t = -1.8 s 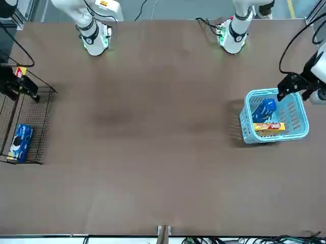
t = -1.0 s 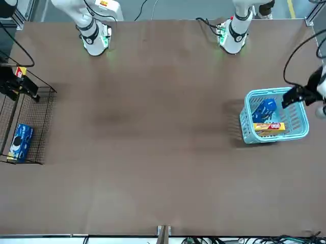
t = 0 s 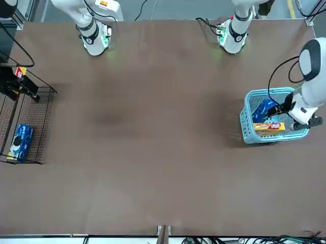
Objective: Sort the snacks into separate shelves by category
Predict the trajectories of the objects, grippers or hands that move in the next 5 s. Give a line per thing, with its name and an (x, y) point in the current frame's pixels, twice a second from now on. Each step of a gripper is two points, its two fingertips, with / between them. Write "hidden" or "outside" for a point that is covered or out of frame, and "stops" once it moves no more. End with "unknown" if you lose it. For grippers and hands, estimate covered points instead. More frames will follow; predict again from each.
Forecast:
blue cookie box: (263, 111) (263, 111) (264, 111) (267, 109) (279, 102) (267, 98) (215, 102) (166, 107) (153, 120) (151, 121) (148, 117)
right gripper: (268, 116)/(269, 110) (266, 111)/(270, 106) (265, 107)/(271, 102) (268, 104)/(275, 100) (280, 95)/(287, 92) (268, 89)/(275, 88) (214, 93)/(224, 91) (161, 100)/(171, 101) (149, 115)/(158, 115) (147, 116)/(156, 116) (144, 113)/(154, 113)

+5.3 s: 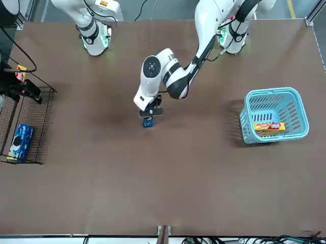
left gripper: (41, 103)/(18, 101) (42, 103)/(19, 102) (44, 103)/(21, 102) (45, 102)/(22, 102) (55, 97)/(33, 102) (74, 90)/(54, 100) (81, 88)/(62, 100) (84, 89)/(66, 100) (87, 90)/(70, 100) (89, 91)/(75, 100) (92, 92)/(79, 100)
right gripper: (142, 111)/(152, 110) (140, 111)/(153, 110) (137, 108)/(155, 107) (152, 112)/(165, 108) (203, 130)/(207, 118) (263, 142)/(266, 119) (286, 138)/(283, 113) (285, 137)/(282, 113) (283, 136)/(281, 114) (282, 136)/(280, 115) (280, 135)/(279, 116)

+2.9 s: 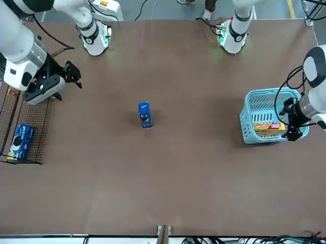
left gripper: (81, 88)/(61, 100) (84, 89)/(65, 100) (86, 90)/(69, 100) (89, 91)/(74, 100) (91, 92)/(78, 100) (94, 93)/(82, 100) (97, 94)/(86, 100) (99, 95)/(90, 100) (102, 96)/(95, 100) (104, 97)/(99, 100) (107, 98)/(103, 100)
right gripper: (286, 138)/(283, 112) (285, 137)/(282, 113) (283, 137)/(281, 114) (282, 136)/(280, 115) (281, 135)/(279, 116) (279, 135)/(278, 117) (278, 134)/(277, 118) (277, 134)/(276, 119) (275, 133)/(275, 120) (274, 133)/(274, 121) (272, 132)/(274, 121)

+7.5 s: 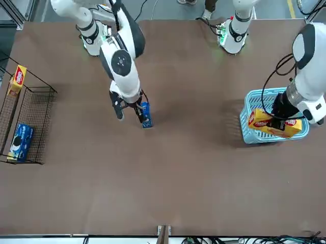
yellow wafer box: (275, 124) (263, 128) (263, 129) (263, 129) (263, 128) (262, 128) (262, 129) (262, 129) (262, 129) (261, 129) (253, 129)
left gripper: (147, 116)/(142, 121) (148, 119)/(142, 124) (149, 117)/(141, 121) (151, 113)/(140, 115) (150, 114)/(140, 115) (150, 114)/(140, 115) (150, 114)/(140, 116) (150, 114)/(140, 116) (149, 114)/(139, 115) (140, 110)/(130, 110) (115, 106)/(107, 104)
right gripper: (273, 129)/(277, 116) (261, 133)/(265, 120) (262, 133)/(266, 121) (261, 133)/(265, 121) (261, 133)/(265, 121) (261, 133)/(265, 121) (261, 133)/(265, 121) (260, 134)/(264, 121) (260, 134)/(264, 121) (259, 134)/(263, 122) (251, 133)/(256, 121)

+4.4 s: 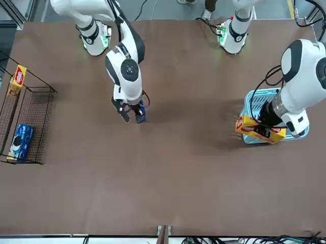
blue cookie box: (140, 111) hidden hidden (51, 120) (46, 124) (37, 126) (36, 122) (34, 117) (34, 114) (33, 115) (33, 118)
yellow wafer box: (261, 129) (260, 130) (224, 125) (186, 123) (163, 122) (153, 122) (152, 123) stops
left gripper: (145, 111)/(135, 112) (121, 104)/(112, 103) (91, 113)/(85, 107) (62, 121)/(61, 112) (46, 129)/(47, 119) (39, 131)/(39, 120) (37, 127)/(38, 116) (34, 123)/(36, 111) (32, 119)/(34, 108) (29, 119)/(32, 108) (26, 122)/(31, 109)
right gripper: (259, 134)/(263, 121) (259, 134)/(263, 122) (222, 130)/(226, 118) (182, 128)/(186, 116) (158, 125)/(161, 114) (149, 124)/(151, 114) (148, 125)/(150, 115) (147, 126)/(149, 115) (146, 130)/(148, 113) (162, 144)/(164, 120) (199, 157)/(200, 135)

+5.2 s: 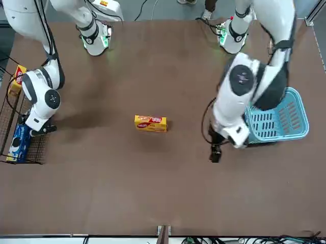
left gripper: (25, 124)/(31, 109) (41, 124)/(38, 109) (74, 125)/(54, 114) (93, 128)/(80, 118) (109, 126)/(100, 116) (116, 122)/(106, 125) (119, 121)/(106, 134) (121, 122)/(111, 138) (130, 117)/(123, 135) (130, 114)/(125, 133) (127, 117)/(121, 136)
right gripper: (215, 162)/(216, 141) (236, 150)/(239, 137) (253, 132)/(257, 125) (269, 112)/(270, 106) (270, 99)/(271, 93) stops

